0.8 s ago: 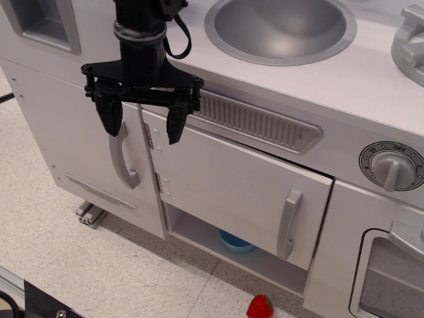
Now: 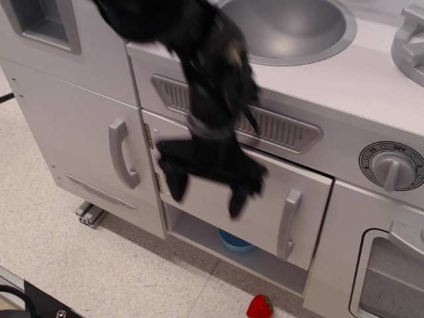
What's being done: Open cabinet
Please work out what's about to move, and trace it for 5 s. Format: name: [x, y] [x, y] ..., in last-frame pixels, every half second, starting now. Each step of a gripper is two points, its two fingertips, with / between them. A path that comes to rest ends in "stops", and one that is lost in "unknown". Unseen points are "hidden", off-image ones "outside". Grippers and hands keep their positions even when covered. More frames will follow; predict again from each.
white cabinet door: [237, 190] [237, 190] [237, 190] [237, 191] [231, 199] [225, 207] [225, 207] [221, 210] [215, 215] [193, 226] [146, 238]
black robot gripper: [178, 201]/[234, 217] [249, 240]/[300, 262] [269, 237]/[317, 257] [272, 233]/[304, 246] [257, 247]/[274, 256] [237, 233]/[264, 246] [229, 188]/[273, 205] [233, 181]/[282, 202] [246, 199]/[291, 223] [222, 215]/[268, 239] [167, 212]/[214, 231]

